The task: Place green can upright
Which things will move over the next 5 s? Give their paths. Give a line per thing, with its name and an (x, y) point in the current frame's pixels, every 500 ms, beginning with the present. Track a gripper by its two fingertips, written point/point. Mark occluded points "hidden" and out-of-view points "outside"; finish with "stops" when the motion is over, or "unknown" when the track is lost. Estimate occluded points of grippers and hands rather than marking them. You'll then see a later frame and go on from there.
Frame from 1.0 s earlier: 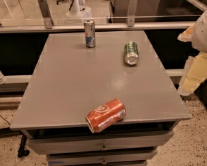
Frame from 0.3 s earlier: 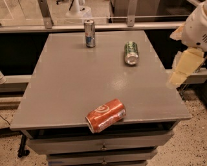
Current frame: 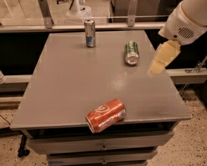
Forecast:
green can: (131, 53) (131, 53) (131, 53) (131, 53) (131, 53) (131, 53) (132, 54) (132, 50) (133, 46) (133, 43) (135, 40)
white gripper with yellow fingers: (151, 74)/(159, 33) (130, 60)/(150, 30) (117, 51)/(143, 31) (113, 49)/(146, 37) (111, 49)/(146, 41) (116, 51)/(143, 44) (123, 53)/(139, 48) (122, 48)/(138, 44) (122, 41)/(137, 37) (124, 37)/(134, 33) (127, 34)/(135, 30)

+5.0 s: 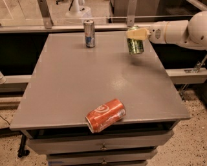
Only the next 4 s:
green can: (135, 40) (136, 42) (136, 43) (135, 45) (134, 51) (135, 52) (136, 53) stops
white gripper with yellow fingers: (127, 34)/(135, 30) (130, 36)/(137, 31) (130, 39)/(137, 30) (129, 44)/(136, 31) (128, 51)/(135, 36) (129, 52)/(137, 38) (130, 53)/(139, 40) (132, 57)/(143, 42) (137, 66)/(153, 43)

